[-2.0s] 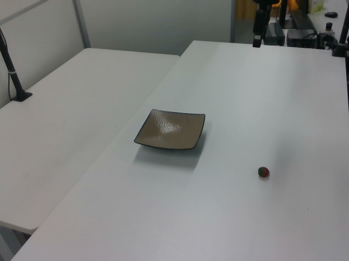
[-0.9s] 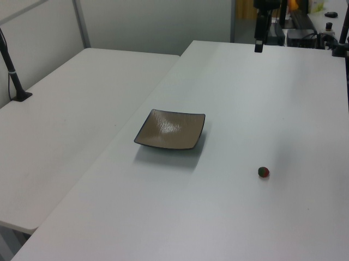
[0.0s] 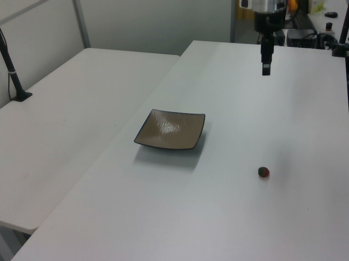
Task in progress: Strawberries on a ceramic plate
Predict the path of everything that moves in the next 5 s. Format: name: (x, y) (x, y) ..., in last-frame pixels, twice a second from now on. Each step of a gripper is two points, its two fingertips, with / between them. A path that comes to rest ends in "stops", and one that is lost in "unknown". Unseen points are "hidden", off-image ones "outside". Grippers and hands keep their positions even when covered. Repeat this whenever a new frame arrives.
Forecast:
red strawberry: (263, 172) (263, 172) (263, 172) (263, 172) (263, 172) (263, 172) (263, 172) (263, 172) (263, 171) (260, 145) (254, 105)
gripper: (267, 65)/(266, 75) (278, 79)/(280, 90) (289, 95)/(294, 109) (290, 108)/(296, 124) (283, 122)/(290, 138) (274, 142)/(281, 159) (261, 156)/(267, 173) (260, 162)/(265, 179) (263, 172)/(265, 178) (260, 151)/(261, 157) (255, 103)/(255, 108)

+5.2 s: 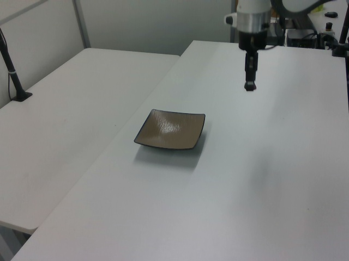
red strawberry: (250, 86) (237, 77) (219, 78) (193, 92) (176, 114) (172, 132) (175, 138) (178, 137) stops
gripper: (251, 87)/(250, 92) (244, 71)/(243, 75) (219, 77)/(217, 80) (192, 92)/(190, 96) (175, 113)/(173, 117) (169, 129)/(167, 134) (169, 120)/(163, 131) (176, 97)/(169, 108) (216, 67)/(210, 76) (252, 46)/(245, 54) (278, 37)/(270, 45)

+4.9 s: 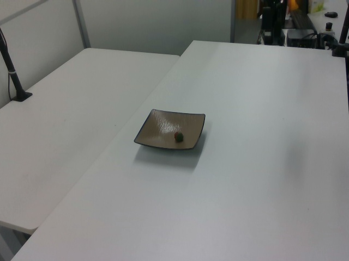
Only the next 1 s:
gripper: (277, 37)/(269, 45) (270, 41)/(262, 48) (262, 41)/(256, 49)

